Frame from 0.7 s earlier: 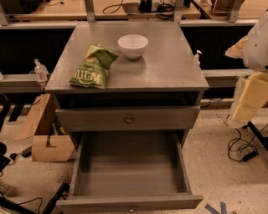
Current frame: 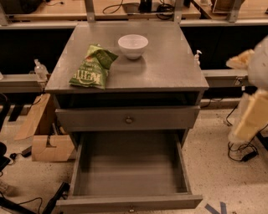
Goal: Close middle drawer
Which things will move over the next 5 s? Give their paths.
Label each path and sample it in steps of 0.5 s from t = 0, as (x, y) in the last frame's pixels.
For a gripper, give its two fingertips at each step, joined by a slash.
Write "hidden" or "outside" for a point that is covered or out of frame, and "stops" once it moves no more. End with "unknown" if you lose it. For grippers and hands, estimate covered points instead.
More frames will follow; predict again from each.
robot gripper: (227, 64)/(233, 140) (235, 100)/(233, 172) (242, 136)/(233, 204) (236, 142)/(230, 206) (231, 143)/(223, 206) (227, 157)/(216, 212) (222, 170)/(211, 212) (210, 189)/(202, 212) outside outside outside

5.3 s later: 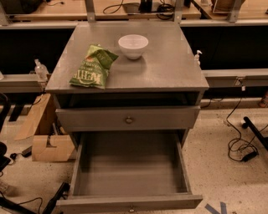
gray wooden drawer with knob: (130, 171) (130, 171) (130, 171) (130, 166) (130, 161) (129, 157) (129, 154) (130, 150) (131, 147) (130, 142) (130, 135)
robot gripper: outside outside (171, 206)/(172, 210) (169, 201)/(169, 206) (164, 195)/(164, 199) (160, 190)/(160, 193) (156, 186)/(156, 189) (154, 183)/(154, 186) (152, 181)/(152, 184) (149, 174)/(149, 177) (148, 169)/(148, 173)

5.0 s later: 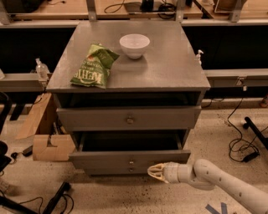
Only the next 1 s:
gray wooden drawer with knob: (130, 135) (130, 133) (129, 129)
robot gripper: (148, 169)/(148, 173) (147, 167)/(147, 170) (146, 160)/(146, 163)

